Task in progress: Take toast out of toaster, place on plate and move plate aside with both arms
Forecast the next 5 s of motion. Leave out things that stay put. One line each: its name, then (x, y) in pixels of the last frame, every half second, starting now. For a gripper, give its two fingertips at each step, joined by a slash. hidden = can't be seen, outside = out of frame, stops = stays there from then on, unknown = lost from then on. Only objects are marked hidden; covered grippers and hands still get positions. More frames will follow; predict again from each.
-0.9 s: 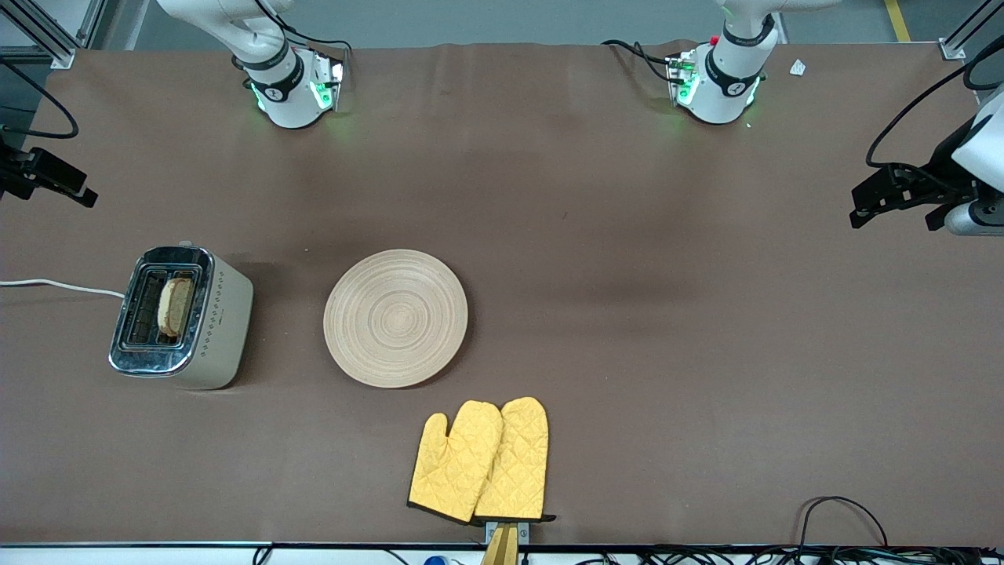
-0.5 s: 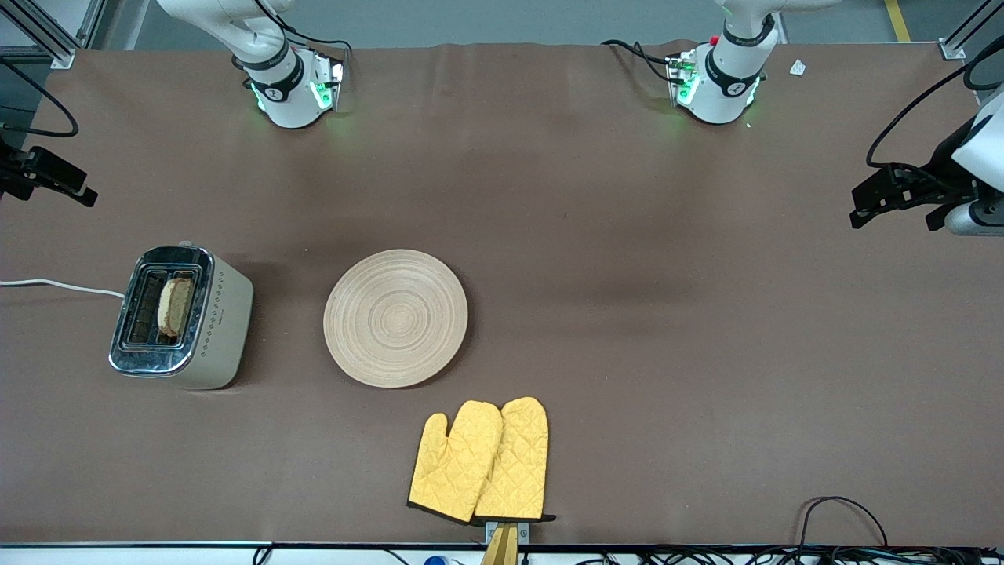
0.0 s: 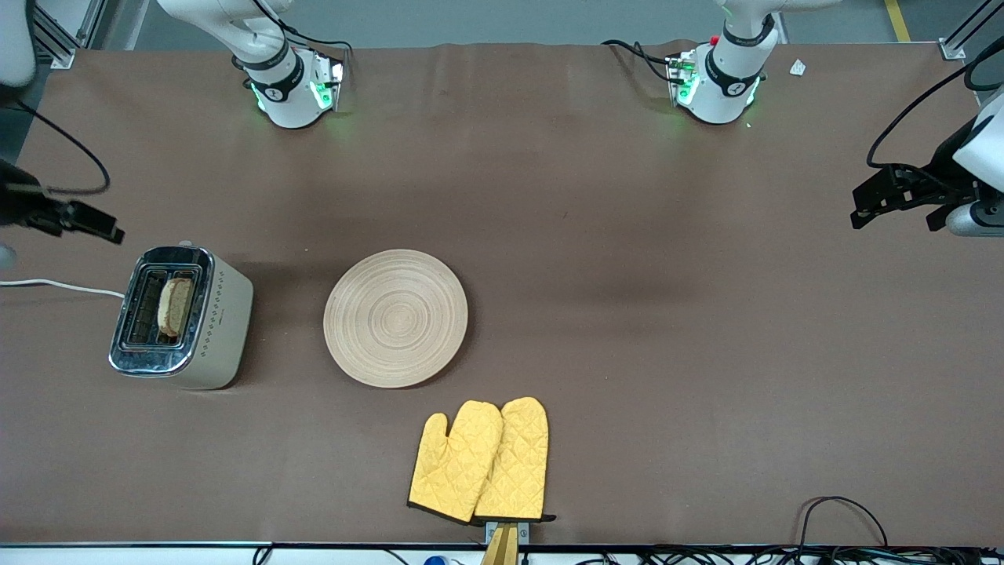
slice of toast: (176, 309) (176, 309) (175, 309) (185, 311) (239, 312) (355, 293) (412, 309) (373, 314) stops
robot's left gripper: (856, 224)/(925, 226) (856, 224)/(925, 226) (856, 224)/(926, 226) (856, 224)/(926, 226) (856, 224)/(926, 226) (842, 232)/(909, 234) (777, 263)/(825, 266) (660, 311)/(694, 310) (535, 314)/(567, 311) (460, 302)/(493, 301) (446, 305)/(473, 307)
robot's right gripper: (65, 234)/(120, 241) (114, 286)/(163, 293) (155, 291)/(185, 295) (144, 296)/(150, 297) (213, 295)/(218, 295) (341, 277)/(346, 277) (397, 296)/(401, 296) (310, 287)/(339, 286) (174, 260)/(227, 254) (43, 230)/(105, 232) (27, 224)/(93, 222)

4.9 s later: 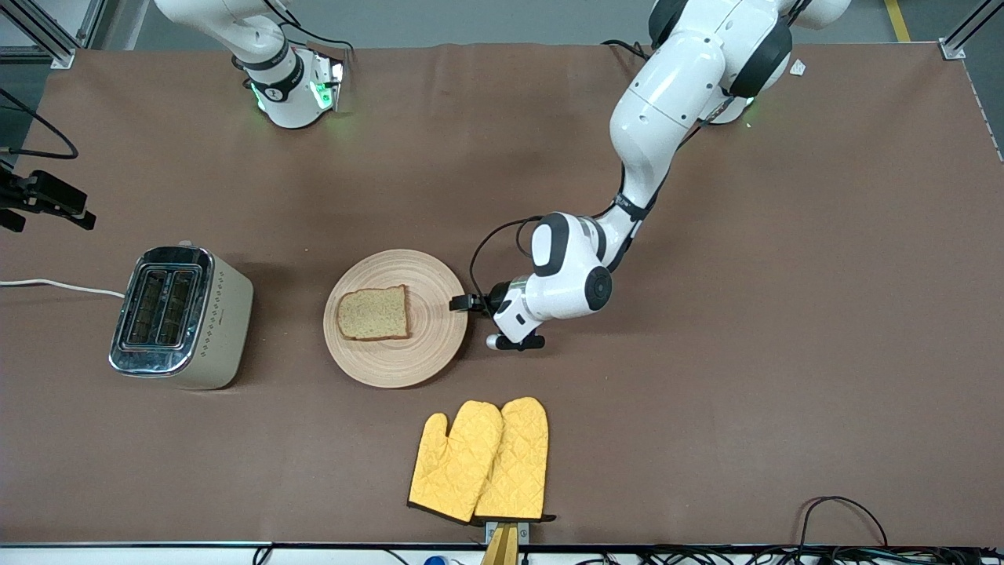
slice of toast: (373, 314) (373, 316) (381, 319) (481, 329) (622, 336) (695, 332) stops
round wooden plate: (395, 319) (393, 321) (401, 325) (507, 339) (650, 346) (723, 340) stops
robot's left gripper: (447, 306)/(477, 306) (447, 304)/(455, 305) (452, 319)/(455, 319) (572, 346)/(575, 347) (724, 353)/(725, 354) (800, 342)/(800, 343) (785, 336)/(785, 340) (817, 341)/(834, 360) (814, 325)/(865, 355) (849, 282)/(920, 295) (846, 245)/(916, 251)
robot's right gripper: (24, 225)/(90, 223) (39, 220)/(103, 216) (52, 219)/(116, 213) (26, 216)/(95, 212) (12, 215)/(82, 213) (7, 215)/(76, 214) (14, 216)/(83, 215) stops

